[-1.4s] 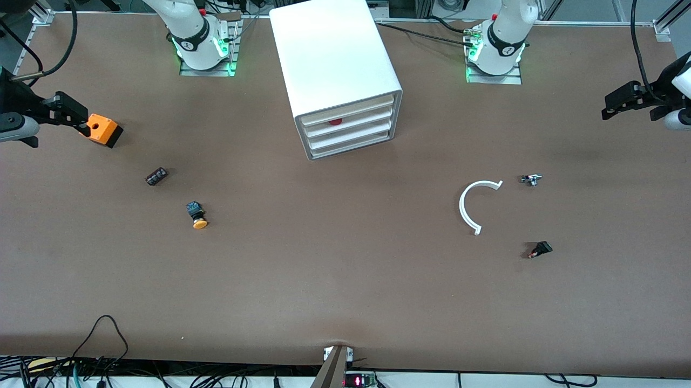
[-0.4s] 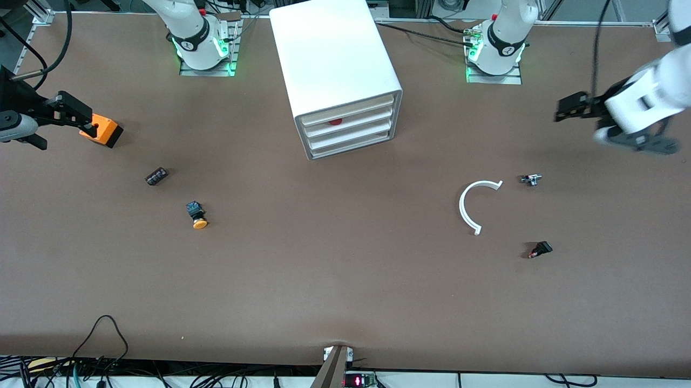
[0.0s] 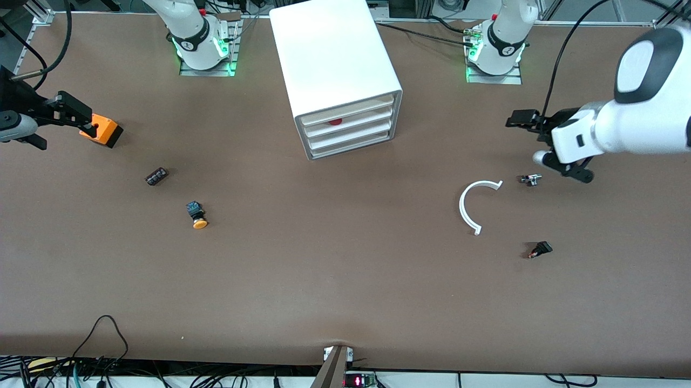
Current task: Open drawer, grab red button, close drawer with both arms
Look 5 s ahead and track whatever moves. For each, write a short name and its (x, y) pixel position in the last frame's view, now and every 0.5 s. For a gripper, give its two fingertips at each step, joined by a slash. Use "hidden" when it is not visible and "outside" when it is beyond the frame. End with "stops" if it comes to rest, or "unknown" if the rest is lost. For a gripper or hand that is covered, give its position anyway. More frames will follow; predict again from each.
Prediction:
robot's left gripper: (508, 123)/(537, 136) (468, 133)/(486, 148) (422, 131)/(431, 145) (394, 128)/(397, 138) (374, 123)/(377, 132) (360, 116)/(363, 124) (353, 121)/(355, 126) (349, 124)/(351, 129) (347, 114)/(349, 118) (347, 115)/(347, 116) (351, 127)/(352, 128)
robot's right gripper: (47, 146)/(93, 135) (41, 151)/(88, 141) (37, 152)/(84, 142) (44, 152)/(90, 142) (67, 151)/(110, 139) (82, 154)/(123, 141) (93, 157)/(134, 143) (107, 159)/(146, 144) (117, 163)/(154, 147) (120, 165)/(157, 149) (133, 168)/(168, 151)

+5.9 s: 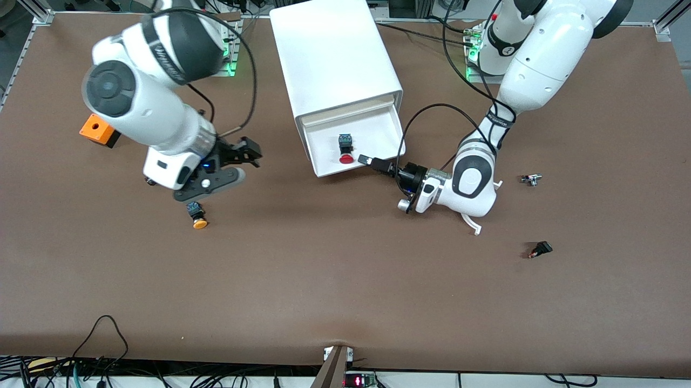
red push button: (345, 149) (346, 150) (347, 150) (348, 151) (348, 151) (348, 151) (329, 159) (306, 170) hidden (167, 230) (138, 228)
robot's left gripper: (358, 158)/(360, 160) (398, 164)/(410, 170) (443, 166)/(466, 175) (478, 165)/(509, 176) (492, 174)/(528, 176) (500, 172)/(539, 166) (502, 174)/(541, 166) (473, 181)/(510, 171) (410, 190)/(442, 178) (375, 196)/(404, 186) (353, 181)/(382, 171)
robot's right gripper: (219, 178)/(255, 165) (263, 167)/(298, 158) (309, 148)/(342, 143) (324, 150)/(355, 144) (334, 147)/(359, 142) (339, 150)/(352, 148) (332, 153)/(346, 151) (285, 169)/(301, 165) (209, 198)/(224, 192) (161, 227)/(174, 220) (129, 225)/(141, 218)

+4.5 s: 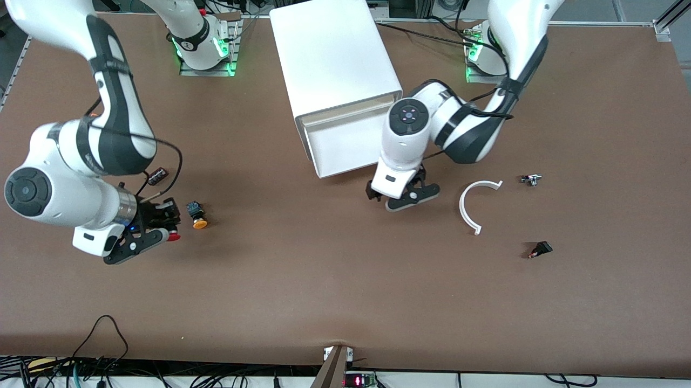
white drawer: (349, 121) (349, 121) (346, 110) (342, 96) (340, 88) (337, 78) stops
red push button: (170, 230) (139, 229) (126, 218) (132, 214) stops
robot's left gripper: (377, 197)/(407, 186) (355, 183)/(384, 173) (342, 169)/(370, 160) (337, 154)/(365, 147) (338, 147)/(366, 140) (332, 136)/(359, 131) (335, 139)/(363, 133) (367, 172)/(397, 165) (402, 188)/(435, 183) (463, 195)/(501, 195) (534, 183)/(575, 186)
robot's right gripper: (162, 225)/(175, 219) (132, 225)/(144, 219) (116, 216)/(127, 210) (108, 221)/(131, 208) (69, 206)/(105, 189) (49, 164)/(90, 147) (47, 154)/(89, 137) (48, 155)/(90, 137) (46, 157)/(89, 140) (46, 161)/(88, 144) (45, 165)/(88, 148)

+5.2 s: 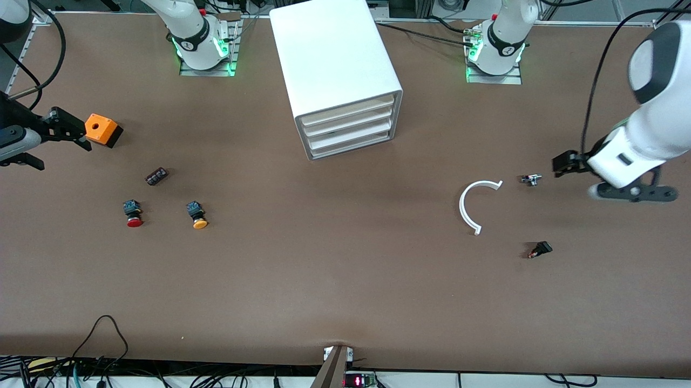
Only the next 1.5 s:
robot's left gripper: (558, 173)/(601, 175) (598, 153)/(637, 155) (612, 127)/(657, 131) (600, 124)/(648, 128)

